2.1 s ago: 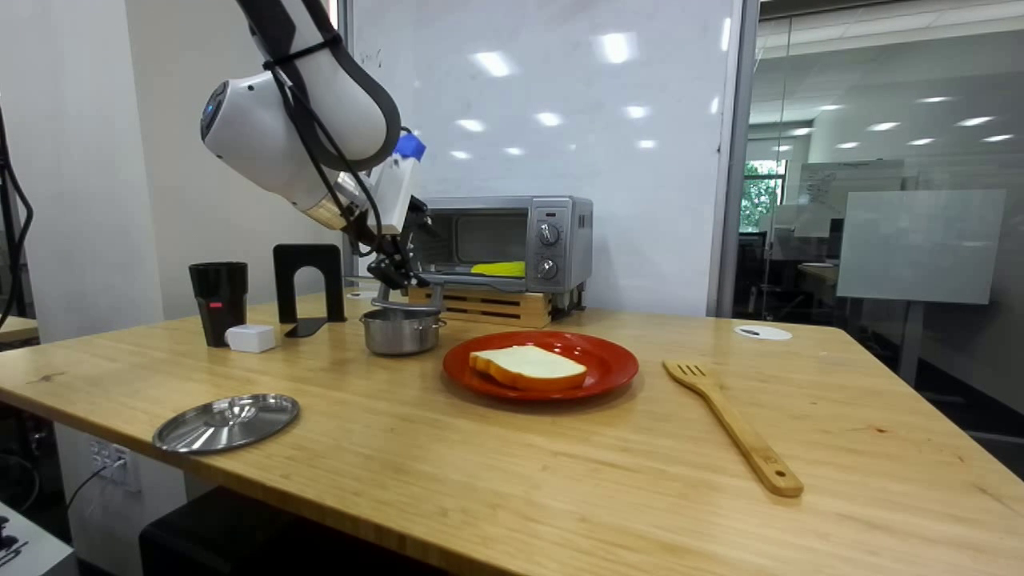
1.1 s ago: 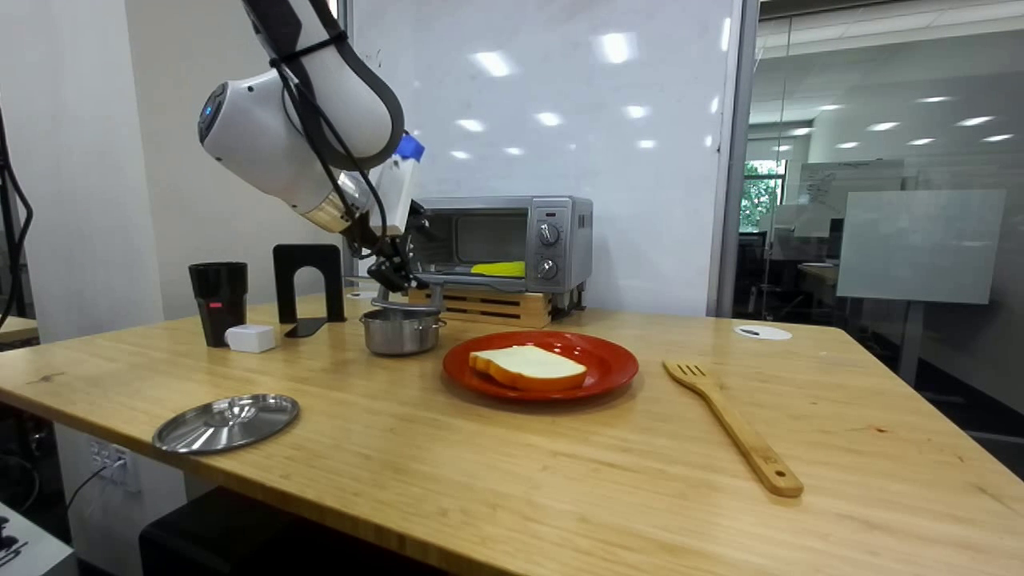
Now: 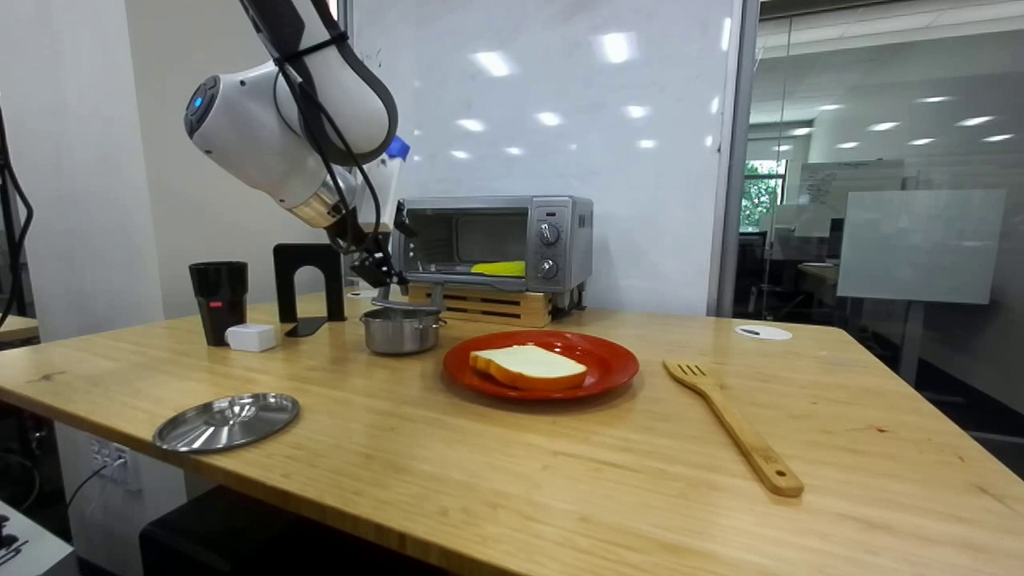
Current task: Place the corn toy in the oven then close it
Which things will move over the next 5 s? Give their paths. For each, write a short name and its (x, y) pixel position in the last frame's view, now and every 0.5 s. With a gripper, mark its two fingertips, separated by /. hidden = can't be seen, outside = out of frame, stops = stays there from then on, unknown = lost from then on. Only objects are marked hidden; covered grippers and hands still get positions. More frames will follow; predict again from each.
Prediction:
glass toaster oven door: (437, 288) (437, 286) (436, 285) (435, 284) (436, 278) (437, 271) (437, 267) (438, 262) stops
gripper: (407, 240)/(400, 283) (420, 251)/(413, 294) (429, 252)/(426, 293) (438, 251)/(436, 292) (436, 243)/(435, 284) (446, 232)/(439, 272) (452, 227)/(440, 267) (458, 217)/(442, 256) (463, 215)/(443, 253) stops

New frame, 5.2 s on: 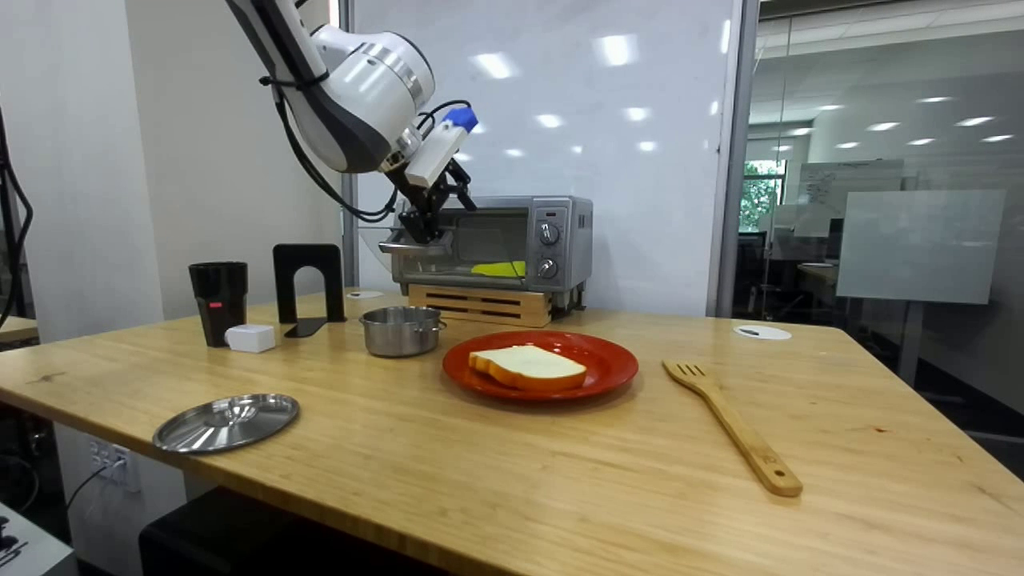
glass toaster oven door: (440, 256) (442, 253) (443, 251) (443, 250) (443, 248) (447, 245) (461, 238) stops
gripper: (468, 211)/(446, 246) (468, 208)/(448, 242) (469, 206)/(449, 238) (469, 205)/(448, 235) (469, 203)/(448, 233) (468, 190)/(448, 219) (454, 146)/(437, 176) (456, 141)/(437, 171) (438, 141)/(407, 169) (413, 153)/(372, 181) (388, 171)/(336, 196)

